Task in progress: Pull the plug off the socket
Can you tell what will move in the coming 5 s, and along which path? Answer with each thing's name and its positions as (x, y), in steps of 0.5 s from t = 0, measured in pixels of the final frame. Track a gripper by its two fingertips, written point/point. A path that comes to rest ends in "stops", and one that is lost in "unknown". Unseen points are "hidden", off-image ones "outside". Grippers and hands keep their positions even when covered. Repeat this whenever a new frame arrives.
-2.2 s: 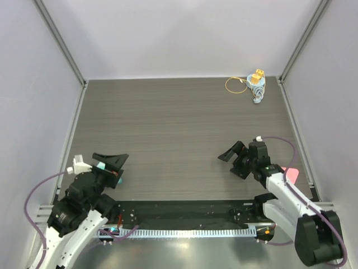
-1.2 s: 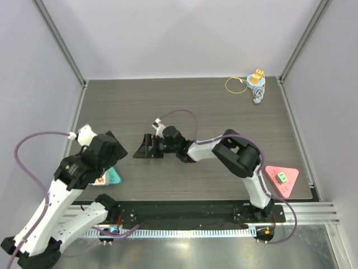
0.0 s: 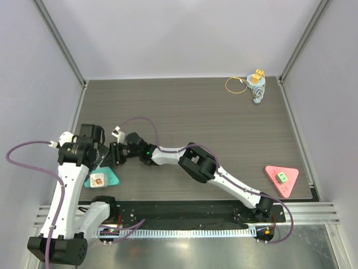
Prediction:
teal triangular socket: (102, 175) (117, 170) (131, 161) (131, 161) (131, 161) (130, 161) (129, 161) (128, 161) (127, 161) (125, 161) (123, 160)
white cube plug: (98, 180) (112, 174) (125, 164) (125, 164) (125, 164) (124, 164) (123, 164) (121, 164) (120, 164) (118, 164) (116, 164)
robot's left gripper: (86, 174)/(100, 155) (97, 182)/(109, 165) (116, 173)/(127, 157) (119, 171)/(128, 155) (118, 172)/(126, 156) (120, 171)/(127, 156) (120, 168)/(126, 156) (118, 166)/(123, 154) (117, 166)/(122, 154) (114, 169)/(119, 157) (113, 168)/(119, 156)
robot's right gripper: (101, 167)/(104, 166) (121, 158)/(124, 158) (132, 151)/(136, 151) (132, 151)/(136, 151) (132, 151)/(136, 151) (131, 151)/(135, 151) (131, 151)/(135, 152) (127, 148)/(132, 148) (126, 149)/(130, 149) stops

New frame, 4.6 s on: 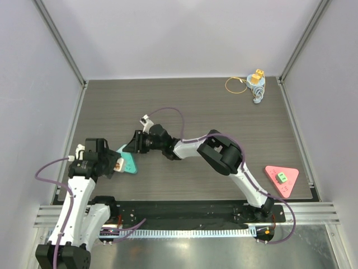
robot's left gripper: (115, 169)/(120, 157) (112, 167)/(118, 155) (113, 160)/(117, 153) (105, 168)/(117, 149) (110, 178)/(122, 160) (116, 173)/(123, 162) (117, 172)/(123, 161) (112, 175)/(118, 164) (110, 173)/(116, 161) (115, 174)/(120, 162) (117, 165)/(117, 164)
robot's right gripper: (124, 150)/(129, 150) (124, 148)/(128, 149) (125, 152)/(129, 152) (124, 152)/(129, 152) (124, 152)/(129, 152) (124, 152)/(129, 151) (123, 151)/(128, 151) (120, 153)/(124, 152) (117, 151)/(122, 150) stops

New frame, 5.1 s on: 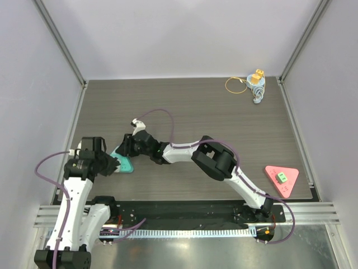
teal triangular socket: (118, 161) (121, 166) (122, 166) (122, 167) (121, 167) (116, 168) (110, 168) (110, 169) (106, 169) stops
white cube plug: (112, 166) (116, 169) (117, 170) (116, 170) (115, 171) (109, 171) (104, 172) (105, 167) (107, 159) (118, 151) (149, 134)
robot's left gripper: (116, 167)/(118, 163) (110, 180)/(121, 161) (112, 175)/(122, 159) (112, 176)/(119, 165) (111, 174)/(118, 163) (106, 176)/(113, 165) (101, 177)/(107, 165) (102, 171)/(109, 160) (103, 165)/(109, 153) (113, 158)/(120, 148) (145, 138)/(153, 131)
robot's right gripper: (118, 151)/(124, 150) (123, 154)/(129, 154) (124, 156)/(129, 155) (127, 159)/(133, 158) (124, 164)/(129, 165) (116, 166)/(119, 166) (110, 166)/(113, 166) (111, 168)/(114, 168) (105, 168)/(112, 166) (125, 170)/(136, 167) (174, 170)/(186, 168)

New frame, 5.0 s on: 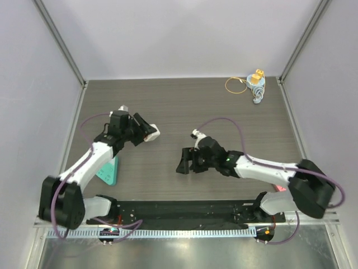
white cube plug: (152, 133) (164, 121) stops
robot's left gripper: (147, 137)/(155, 130) (164, 123)/(169, 116) (157, 127)/(167, 116) (168, 121)/(184, 114) (190, 140)/(206, 138) (173, 152)/(188, 154) (171, 165)/(186, 168) (176, 173)/(191, 176) (180, 177)/(195, 181) (179, 175)/(194, 179) (179, 173)/(194, 177)
robot's right gripper: (177, 169)/(190, 168) (200, 164)/(216, 165) (202, 169)/(218, 169) (211, 165)/(228, 166) (239, 149)/(257, 158) (286, 141)/(297, 159) (288, 159)/(296, 178) (288, 162)/(296, 181) (288, 163)/(297, 181) stops

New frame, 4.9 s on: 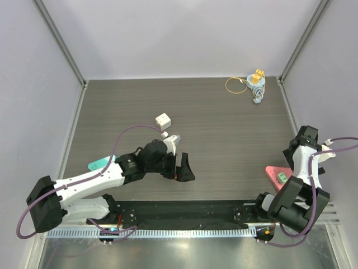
pink triangular socket: (282, 179) (279, 178) (265, 172) (254, 169) (252, 169) (252, 169) (251, 169) (249, 169) (247, 168) (246, 166) (244, 161)
small green plug: (282, 178) (279, 176) (264, 170) (252, 166) (250, 166) (250, 167) hidden hidden hidden hidden hidden
robot's left gripper: (180, 173)/(194, 177) (181, 171)/(196, 175) (195, 164)/(211, 167) (217, 156)/(230, 159) (230, 161)/(246, 165) (235, 159)/(253, 160) (240, 166)/(256, 167) (239, 166)/(251, 169) (239, 165)/(247, 168) (232, 161)/(248, 167) (238, 160)/(243, 162)
robot's right gripper: (290, 162)/(300, 180) (288, 167)/(297, 184) (272, 163)/(278, 180) (259, 156)/(264, 174) (262, 153)/(269, 170) (268, 153)/(278, 170) (274, 152)/(285, 169) (266, 152)/(278, 168) (258, 151)/(270, 166) (251, 156)/(262, 171) (249, 156)/(258, 171)

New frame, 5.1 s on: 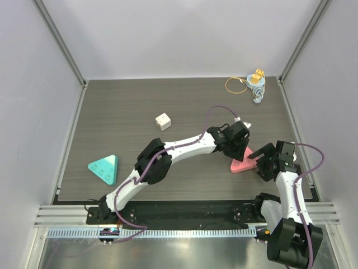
pink triangular socket: (243, 160) (243, 158) (243, 156) (243, 155) (243, 153) (244, 151) (245, 150) (247, 151) (249, 153) (257, 157) (265, 161)
small green plug: hidden hidden hidden (239, 149) (238, 147) (239, 144) (247, 141) (215, 133) (186, 131) (177, 131) (175, 132)
robot's left gripper: (237, 158)/(242, 160) (238, 157)/(243, 159) (237, 155)/(242, 156) (236, 155)/(241, 156) (238, 152)/(243, 152) (238, 151)/(243, 151) (245, 147)/(250, 147) (199, 135)/(204, 135) (182, 137)/(185, 135) (175, 135)/(180, 132) (173, 136)/(187, 128)
robot's right gripper: (249, 157)/(257, 171) (247, 154)/(254, 166) (249, 154)/(252, 160) (250, 155)/(253, 161) (251, 153)/(254, 159) (251, 152)/(254, 158) (252, 151)/(256, 157) (253, 151)/(257, 158) (255, 153)/(258, 160) (264, 158)/(267, 165) (272, 161)/(274, 169)

